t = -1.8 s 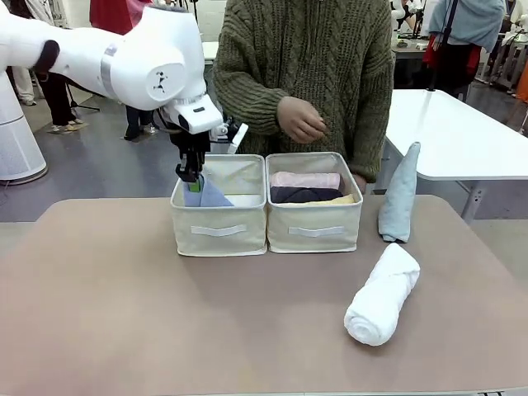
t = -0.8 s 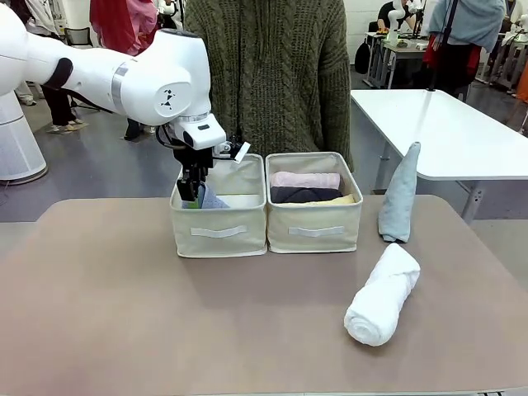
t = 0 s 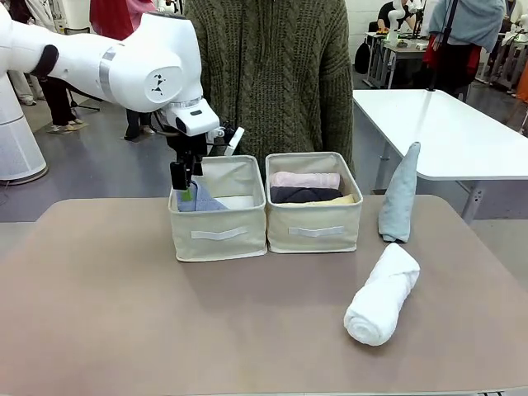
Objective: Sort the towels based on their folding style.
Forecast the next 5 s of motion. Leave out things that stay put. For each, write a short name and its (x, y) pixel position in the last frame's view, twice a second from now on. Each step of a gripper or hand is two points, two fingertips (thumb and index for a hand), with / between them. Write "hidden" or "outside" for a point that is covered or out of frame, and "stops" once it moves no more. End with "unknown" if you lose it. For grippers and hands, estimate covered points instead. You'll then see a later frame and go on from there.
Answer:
white rolled towel: (382, 295) (382, 295) (382, 295) (382, 295) (382, 295) (382, 295) (382, 295) (382, 292) (382, 290) (378, 270) (360, 177)
hand on the right: outside outside outside (302, 116)/(302, 127) (299, 75)/(301, 85) (299, 123)/(319, 139) (344, 205)/(371, 224) (354, 230)/(384, 252) (364, 255)/(396, 279) (369, 254)/(401, 284) (353, 153)/(379, 202)
robot's left gripper: (186, 196)/(197, 174) (142, 161)/(156, 138) (1, 136)/(19, 114) (5, 141)/(21, 120) outside/(14, 107) outside outside stops
robot's right gripper: outside outside outside outside outside (497, 143)/(491, 143) (473, 144)/(463, 147) outside outside outside outside

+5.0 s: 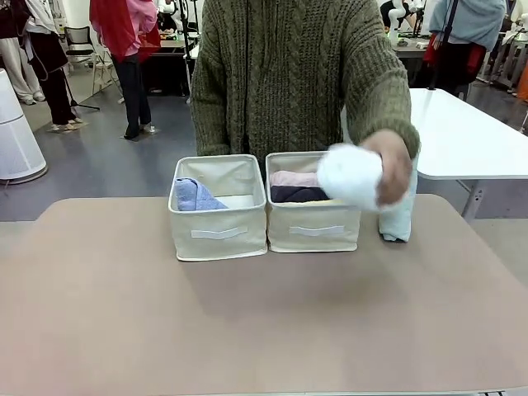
white rolled towel: (360, 177) (326, 122) (311, 149) (310, 181) (310, 192) (311, 198) (311, 205) (311, 200) (311, 208) (311, 213) (311, 215)
hand on the left: outside (272, 131)/(277, 143) (285, 137)/(288, 148) (289, 147)/(293, 152) (289, 150)/(293, 153) stops
hand on the right: (353, 153)/(379, 202) (334, 96)/(331, 124) (315, 125)/(309, 145) (311, 179)/(316, 190) (307, 191)/(315, 203) (303, 191)/(311, 209) (299, 191)/(307, 215) (304, 200)/(314, 205) (295, 196)/(301, 215) (287, 198)/(298, 217) (283, 202)/(288, 216)
robot's right gripper: outside outside outside outside (522, 136)/(498, 138) (522, 135)/(498, 137) (470, 132)/(435, 121) (443, 146)/(407, 133) (438, 154)/(403, 144) (435, 162)/(402, 153) (428, 164)/(396, 157)

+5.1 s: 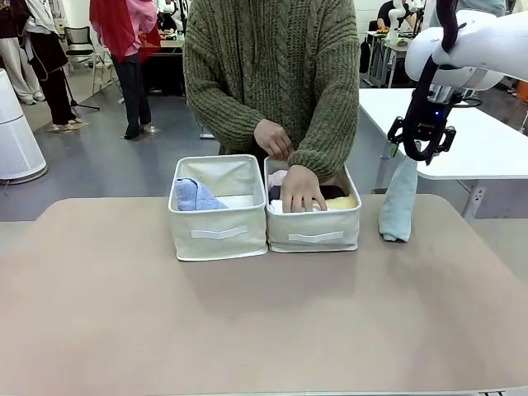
pale teal triangle-folded towel: (399, 197) (399, 197) (399, 197) (416, 186) (449, 159) (457, 144) (415, 141) (314, 132) (234, 125) (236, 125) (223, 131)
hand on the left: (289, 153)/(294, 155) (288, 150)/(292, 153) (283, 140)/(285, 144) (280, 134)/(281, 139) outside outside outside outside outside outside outside
hand on the right: (282, 203)/(286, 215) (277, 203)/(285, 219) (293, 150)/(296, 165) (313, 137)/(315, 149) (328, 164)/(332, 175) outside outside outside (352, 197)/(356, 207) (358, 199)/(363, 208) (359, 199)/(364, 209)
robot's right gripper: (427, 163)/(394, 156) (421, 160)/(397, 155) (412, 160)/(405, 158) (411, 156)/(406, 155) (452, 89)/(445, 90) (455, 81)/(447, 83) (381, 68)/(376, 71) (253, 76)/(250, 79) (225, 73)/(222, 76) (229, 75)/(226, 77) (207, 87)/(206, 90)

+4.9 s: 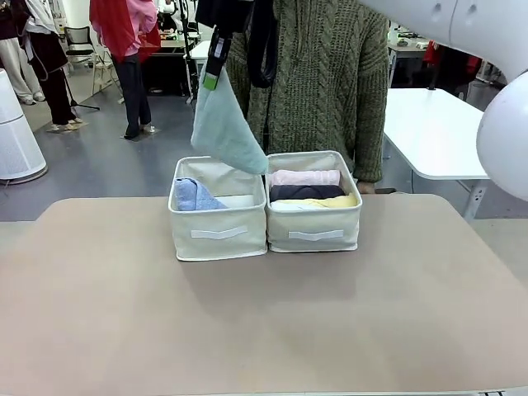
pale teal triangle-folded towel: (225, 130) (214, 136) (209, 148) (213, 166) (218, 180) (219, 186) (217, 191) (216, 194) (215, 198) (213, 196) (211, 195)
robot's right gripper: (211, 82)/(210, 86) (199, 93)/(198, 96) (197, 108)/(197, 111) (199, 127)/(199, 130) (204, 147)/(205, 150) (205, 158)/(205, 160) (202, 166)/(202, 169) (201, 172)/(202, 174) (201, 179)/(201, 181) (202, 169)/(203, 183) (202, 170)/(204, 184)

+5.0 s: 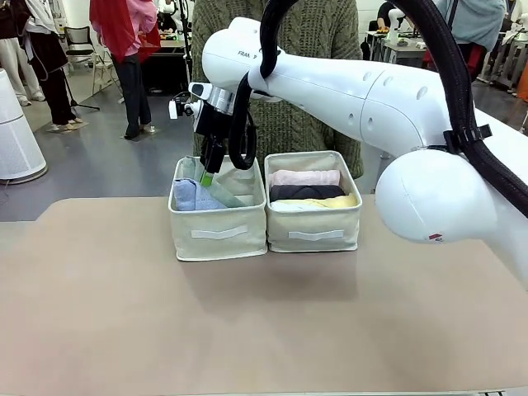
robot's right gripper: (202, 170)/(204, 184) (203, 168)/(205, 182) (214, 137)/(214, 153) (226, 126)/(224, 141) (295, 71)/(281, 87) (405, 125)/(386, 142) (386, 139)/(369, 158) (394, 142)/(377, 161) (422, 117)/(420, 134) (505, 115)/outside outside

